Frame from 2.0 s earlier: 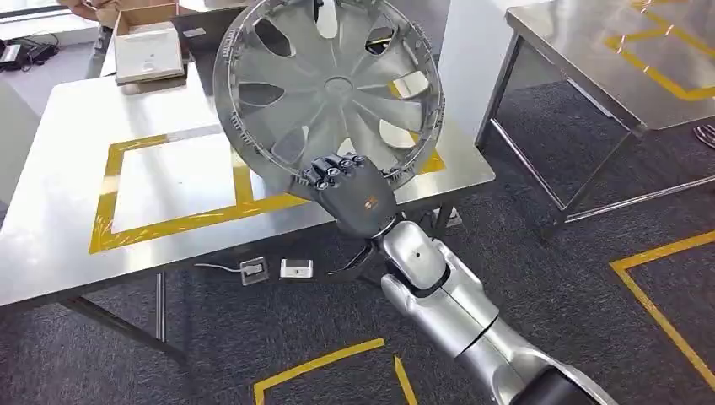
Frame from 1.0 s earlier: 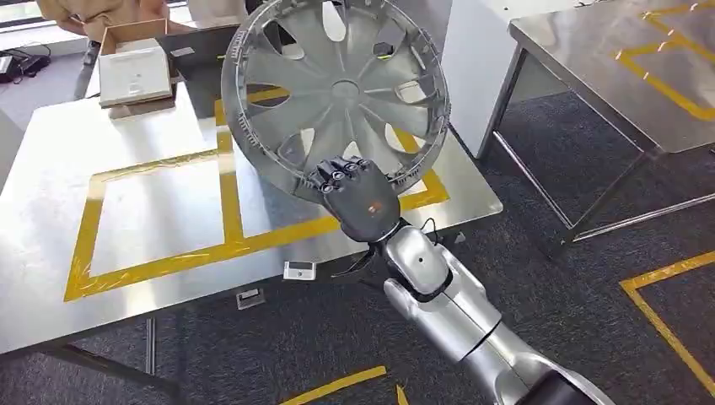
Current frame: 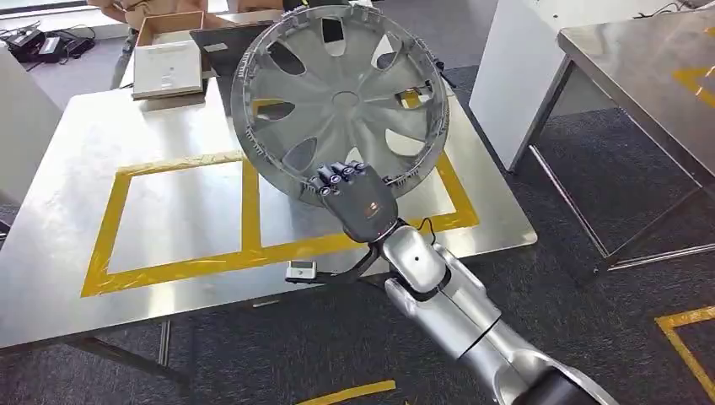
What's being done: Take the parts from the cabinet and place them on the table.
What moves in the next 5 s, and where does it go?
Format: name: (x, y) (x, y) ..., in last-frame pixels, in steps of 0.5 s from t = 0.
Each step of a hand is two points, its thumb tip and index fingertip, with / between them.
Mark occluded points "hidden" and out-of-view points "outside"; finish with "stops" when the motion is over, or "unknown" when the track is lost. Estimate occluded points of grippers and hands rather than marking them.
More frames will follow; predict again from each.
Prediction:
silver plastic hubcap: (340, 106) (350, 120) (332, 155) (315, 192) (309, 191) (308, 173) (307, 156) (314, 137) (318, 116) (317, 100) (329, 81)
right robot hand: (316, 195)/(312, 178) (317, 197)/(312, 182) (310, 215)/(301, 181) (304, 238)/(290, 174) (300, 245)/(288, 180) (304, 254)/(299, 187) (309, 263)/(310, 194) (308, 260)/(314, 191) (306, 258)/(314, 190) (308, 257)/(317, 192) (311, 254)/(322, 193)

